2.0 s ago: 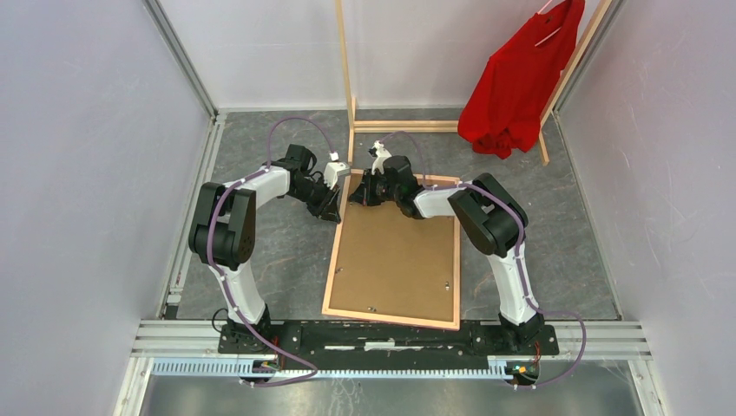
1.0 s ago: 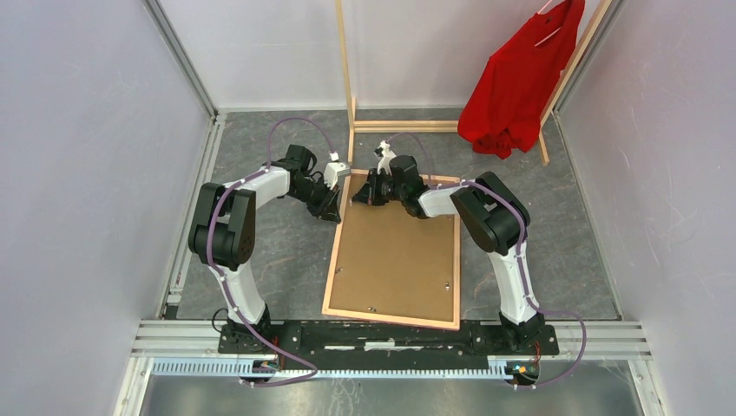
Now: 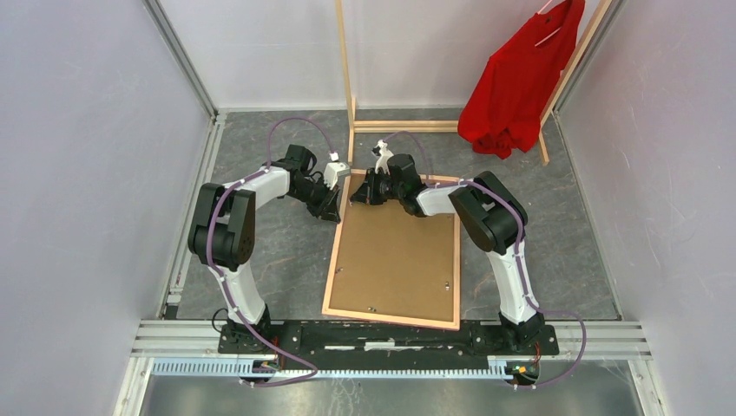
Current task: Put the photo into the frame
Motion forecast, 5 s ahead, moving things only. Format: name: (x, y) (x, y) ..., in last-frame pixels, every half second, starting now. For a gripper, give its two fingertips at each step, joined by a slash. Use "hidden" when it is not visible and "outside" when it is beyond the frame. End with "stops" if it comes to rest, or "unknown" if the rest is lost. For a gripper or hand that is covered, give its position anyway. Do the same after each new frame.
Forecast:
robot's right gripper: (351, 199)/(351, 199) (350, 200)/(350, 200) (351, 201)/(351, 201) (351, 201)/(351, 201) (347, 201)/(347, 201) (351, 197)/(351, 197) (348, 201)/(348, 201) (349, 198)/(350, 198) (402, 179)/(402, 179) (412, 186)/(412, 186) (414, 183)/(414, 183)

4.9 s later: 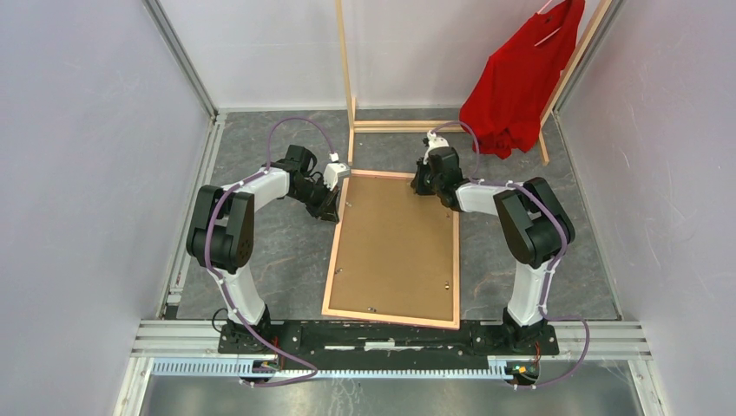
robot's left gripper: (338, 219)/(339, 221) (338, 220)/(339, 221) (340, 220)/(341, 222) (340, 220)/(341, 222) (340, 221)/(341, 222) (327, 231)/(329, 233) (327, 236)/(328, 239) (332, 242)/(334, 245) (335, 245)/(336, 249) (341, 270)/(341, 275) (338, 273)/(339, 296)
robot's right gripper: (414, 184)/(414, 184) (414, 181)/(414, 181) (413, 178)/(413, 178) (417, 181)/(417, 181) (412, 178)/(412, 178) (437, 187)/(454, 189) (451, 235)/(472, 238) (441, 237)/(459, 240) (441, 234)/(458, 237) (431, 207)/(446, 210) (410, 195)/(432, 197)

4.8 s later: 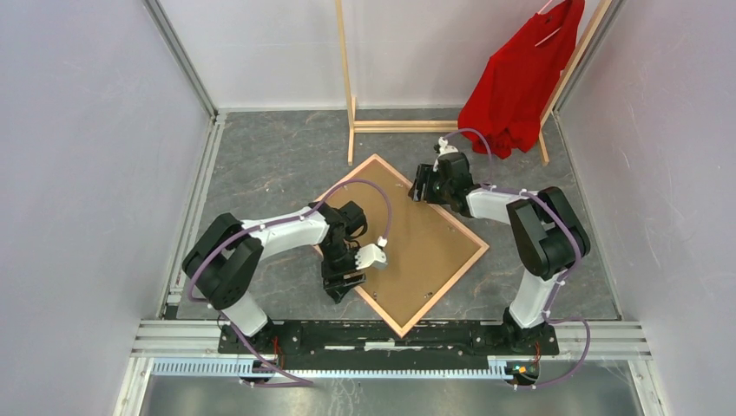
robot's left gripper: (338, 283)/(339, 301) (320, 204)/(327, 225) (294, 182)/(305, 192) (300, 205)/(309, 216) (301, 243)/(305, 258) (308, 269)/(308, 287) (306, 215)/(310, 234) (314, 195)/(318, 201) stops
robot's right gripper: (409, 194)/(427, 195) (437, 201)/(463, 205) (453, 252)/(479, 258) (449, 258)/(473, 267) (451, 228)/(476, 238) (435, 197)/(458, 206) (428, 182)/(452, 187) (401, 193)/(406, 193) (352, 208)/(354, 208) (345, 209)/(346, 209) (343, 208)/(344, 208)

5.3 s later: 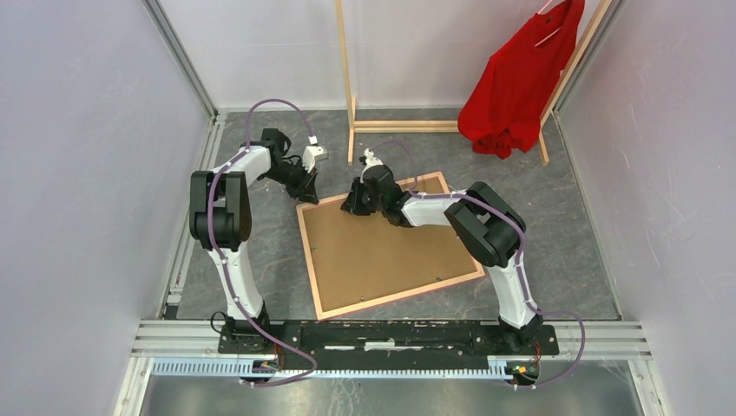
robot's right gripper: (343, 206)/(344, 206) (344, 203)/(345, 203) (343, 201)/(344, 201) (348, 202)/(349, 202) (374, 198)/(385, 199) (412, 187)/(424, 189) (407, 185)/(415, 187) (406, 182)/(413, 183) (415, 188)/(416, 189) stops

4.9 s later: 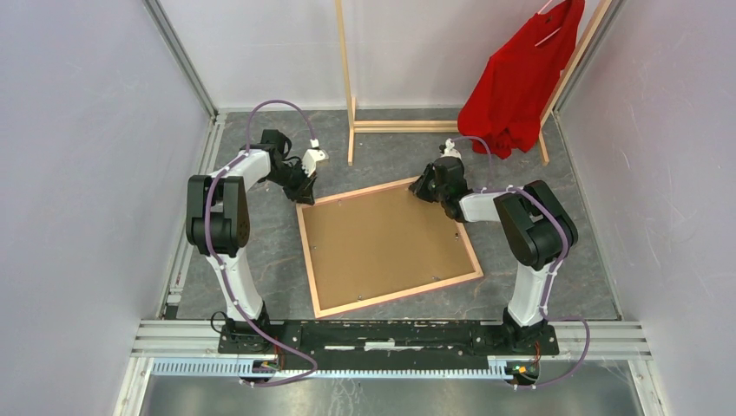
robot's right gripper: (412, 187)/(412, 187) (411, 186)/(411, 186) (408, 185)/(408, 185) (412, 183)/(412, 183) (414, 183)/(414, 183) (412, 187)/(415, 188) (451, 235)/(451, 235) (451, 234)/(451, 234) (454, 233)/(454, 233) (459, 233)/(459, 233) (437, 232)/(449, 229)

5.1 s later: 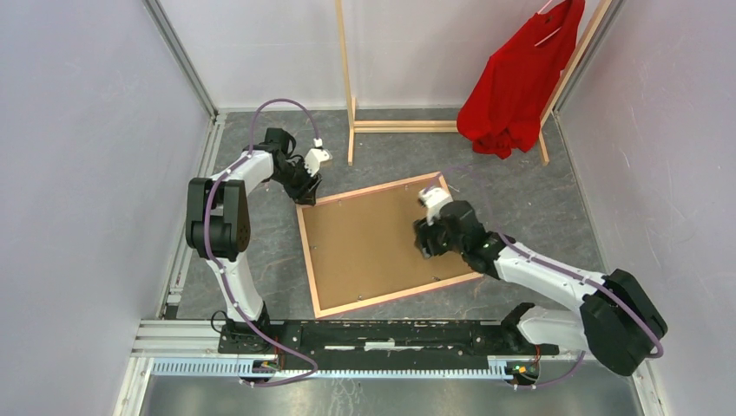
wooden picture frame: (385, 244) (385, 244) (385, 244) (385, 241) (383, 231) (375, 216) (373, 218) (372, 217) (370, 214) (370, 207) (370, 197)
robot's left gripper: (310, 194)/(315, 203) (301, 184)/(312, 204) (294, 224)/(304, 247) (292, 242)/(298, 270) (293, 241)/(298, 275) (292, 219)/(293, 254) (293, 221)/(291, 248) (295, 224)/(294, 233) (293, 218)/(293, 227) (293, 215)/(293, 224) (283, 164)/(299, 200)
robot's right gripper: (415, 244)/(431, 234) (382, 313)/(381, 278) (383, 316)/(380, 289) (376, 304)/(375, 294) (359, 278)/(359, 278) (337, 245)/(337, 245) (334, 240)/(334, 240) (331, 240)/(338, 217) (368, 242)/(372, 208) (372, 241)/(374, 221) (367, 217)/(369, 208)

